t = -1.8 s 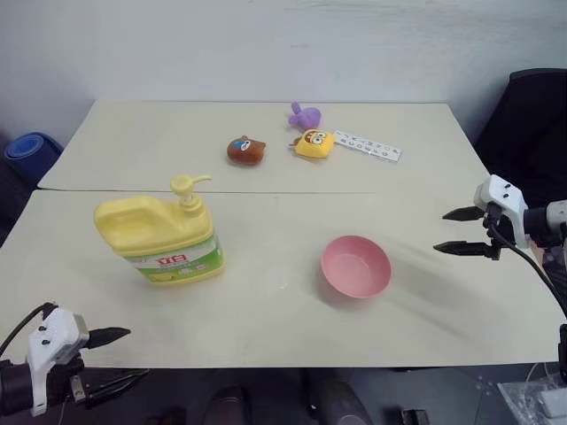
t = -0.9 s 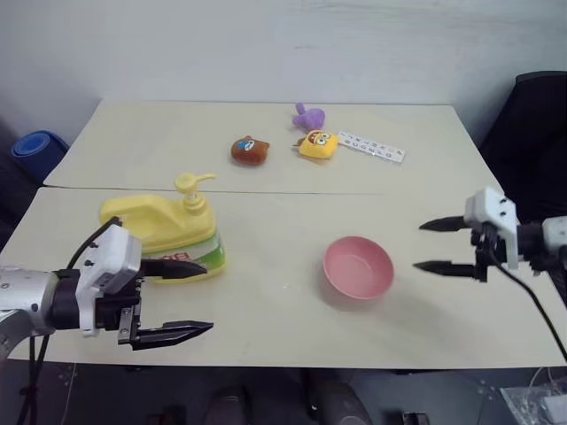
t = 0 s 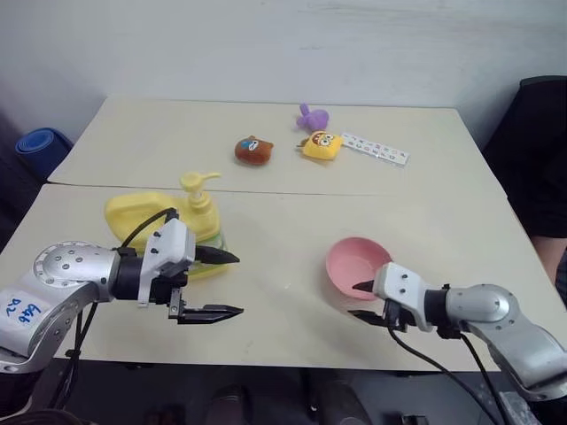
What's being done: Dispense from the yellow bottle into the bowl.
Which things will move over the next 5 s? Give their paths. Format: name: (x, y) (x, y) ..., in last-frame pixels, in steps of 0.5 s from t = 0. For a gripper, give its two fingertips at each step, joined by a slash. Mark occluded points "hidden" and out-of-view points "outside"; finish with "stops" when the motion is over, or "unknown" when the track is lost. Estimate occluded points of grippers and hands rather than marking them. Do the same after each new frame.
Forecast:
pink bowl: (360, 268) (364, 269) (363, 242) (315, 214) (266, 187) (233, 169) (227, 171) (224, 174) (225, 174) (226, 176) (226, 180)
left gripper: (240, 260)/(245, 310) (240, 260)/(245, 310) (237, 221)/(247, 274) (215, 199)/(221, 233) (192, 177)/(195, 193) (181, 166)/(183, 170) (186, 168)/(188, 172) (190, 170)/(192, 175) (186, 168)/(188, 172) (188, 171)/(190, 176) (191, 174)/(193, 179)
right gripper: (352, 287)/(346, 311) (350, 293)/(347, 299) (356, 267)/(352, 272) (318, 237)/(314, 246) (279, 208)/(277, 220) (253, 190)/(252, 204) (249, 195)/(249, 208) (247, 199)/(249, 211) (248, 200)/(250, 211) (250, 202)/(251, 213) (249, 205)/(251, 216)

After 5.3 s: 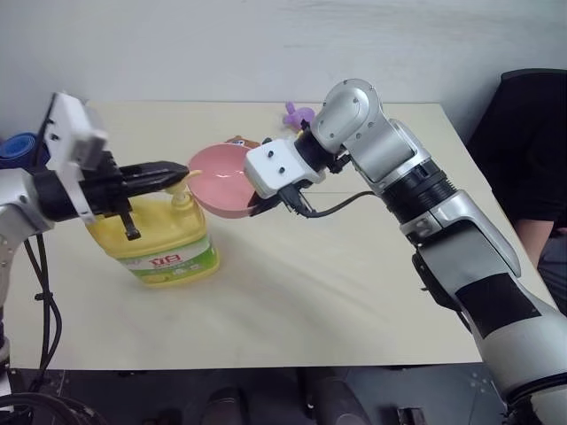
pink bowl: (225, 181) (219, 177) (211, 173) (203, 169) (206, 170) (209, 172) (210, 174) (208, 173) (221, 174) (283, 190) (323, 229)
yellow pump bottle: (158, 238) (155, 240) (152, 242) (150, 243) (151, 243) (152, 242) (152, 242) (150, 244) (149, 243) stops
left gripper: (187, 167)/(189, 172) (177, 159)/(180, 164) (174, 163)/(177, 168) (171, 167)/(174, 172) (175, 168)/(177, 172) (176, 169)/(178, 173) (177, 171)/(179, 175) (179, 176)/(181, 181) (170, 161)/(177, 176) (118, 136)/(144, 193) (137, 234)/(160, 299)
right gripper: (247, 206)/(249, 217) (242, 201)/(245, 212) (236, 197)/(238, 208) (229, 193)/(231, 205) (232, 194)/(235, 206) (233, 196)/(237, 207) (234, 197)/(238, 208) (233, 197)/(236, 208) (243, 198)/(245, 209) (299, 213)/(297, 223) (325, 251)/(328, 258)

